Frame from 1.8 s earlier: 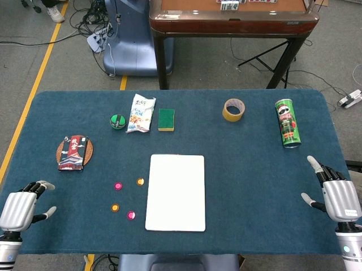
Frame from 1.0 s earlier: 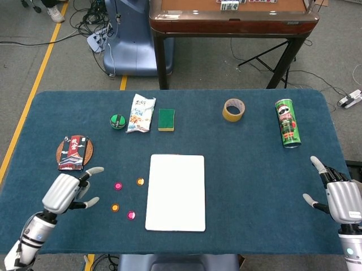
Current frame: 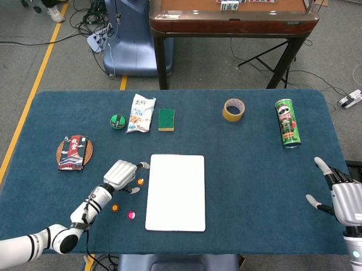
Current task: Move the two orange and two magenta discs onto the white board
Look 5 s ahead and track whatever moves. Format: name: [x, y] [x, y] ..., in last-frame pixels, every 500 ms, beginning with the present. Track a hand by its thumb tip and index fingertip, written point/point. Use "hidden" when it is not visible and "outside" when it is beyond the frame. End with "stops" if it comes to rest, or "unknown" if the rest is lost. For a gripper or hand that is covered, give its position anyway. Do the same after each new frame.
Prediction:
orange disc: [140, 182] [140, 182] [140, 182] [140, 182] [140, 182] [141, 182] [143, 182] [156, 186] [167, 191] stops
left robot hand: [139, 189]/[149, 167] [136, 191]/[143, 174] [139, 191]/[144, 176] [139, 188]/[143, 174] [137, 187]/[141, 176] [139, 187]/[142, 176] [141, 187]/[144, 177] [152, 190]/[157, 177] [152, 197]/[161, 179] [131, 205]/[139, 190] [122, 212]/[129, 197]

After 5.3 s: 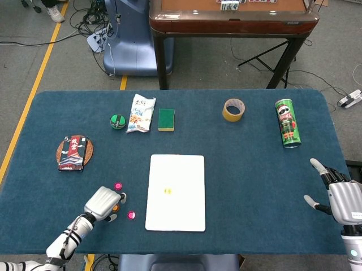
orange disc: [115, 208] [115, 208] [115, 208] [115, 208] [115, 208] [118, 206] [134, 202] [156, 200] [168, 201] [171, 203] [171, 203]
left robot hand: [116, 216]/[123, 202] [114, 216]/[120, 202] [113, 213]/[119, 201] [113, 214]/[118, 203] [114, 214]/[119, 203] [118, 211]/[122, 201] [133, 207]/[138, 197] [154, 206]/[160, 196] [166, 206]/[172, 196] [159, 207]/[172, 192] [144, 212]/[155, 199]
right robot hand: [305, 196]/[312, 159] [305, 196]/[311, 159] [304, 196]/[311, 159] [304, 196]/[309, 160] [304, 196]/[311, 159] [305, 196]/[311, 159] [306, 196]/[313, 159] [312, 196]/[321, 159] [321, 198]/[333, 160] [321, 198]/[332, 161] [319, 198]/[329, 161]

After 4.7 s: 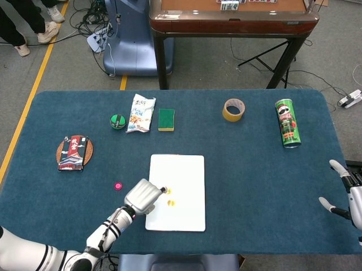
magenta disc: [131, 215] [131, 215] [131, 215] [131, 215] [131, 216] [131, 216] [131, 216] [135, 211] [153, 193] [169, 178] [180, 171]
left robot hand: [154, 207]/[166, 192] [138, 215]/[148, 203] [130, 220]/[139, 210] [127, 221]/[136, 211] [126, 221]/[134, 211] [127, 221]/[134, 211] [128, 220]/[135, 212] [132, 215]/[139, 206] [150, 198]/[156, 189] [167, 183]/[172, 174] [177, 175]/[184, 164]
right robot hand: [320, 198]/[331, 161] [318, 198]/[327, 161] [316, 198]/[325, 161] [316, 198]/[325, 160] [316, 198]/[324, 160] [316, 198]/[324, 160] [316, 198]/[324, 160] [315, 198]/[324, 160] [319, 198]/[330, 161] [325, 199]/[338, 162] [330, 199]/[346, 162]

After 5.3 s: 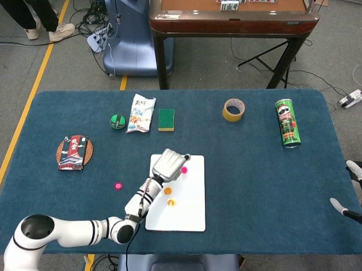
magenta disc: [118, 186] [118, 186] [118, 186] [118, 186] [118, 186] [118, 186] [118, 186] [118, 186] [122, 185] [145, 181] [168, 183]
left robot hand: [180, 173]/[188, 159] [164, 177]/[173, 160] [139, 184]/[145, 168] [122, 190]/[127, 174] [118, 192]/[123, 178] [117, 191]/[122, 179] [117, 191]/[120, 180] [117, 191]/[120, 181] [121, 190]/[124, 180] [144, 186]/[147, 176] [167, 188]/[171, 178]
right robot hand: [331, 199]/[347, 161] [329, 199]/[344, 161] [324, 198]/[337, 161] [321, 198]/[332, 161] [320, 198]/[332, 161] [321, 198]/[332, 161] [321, 198]/[331, 161] [320, 198]/[332, 161] [321, 198]/[333, 161] [322, 198]/[334, 161] [328, 198]/[342, 161]

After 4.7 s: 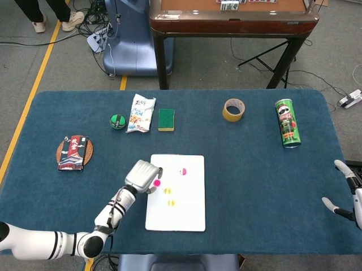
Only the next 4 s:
magenta disc: [157, 183] [176, 184] [190, 183] stops
left robot hand: [156, 188]/[159, 178] [175, 189]/[179, 179] [188, 188]/[193, 177] [190, 186]/[198, 173] [185, 187]/[195, 170] [166, 186]/[176, 166] [121, 185]/[130, 163] [80, 192]/[85, 168] [60, 200]/[62, 176]
right robot hand: [324, 198]/[336, 161] [331, 199]/[346, 161] [337, 198]/[354, 161] [340, 198]/[358, 162] [339, 198]/[355, 163] [333, 198]/[347, 163] [324, 197]/[335, 162] [319, 197]/[328, 162] [317, 196]/[325, 162]

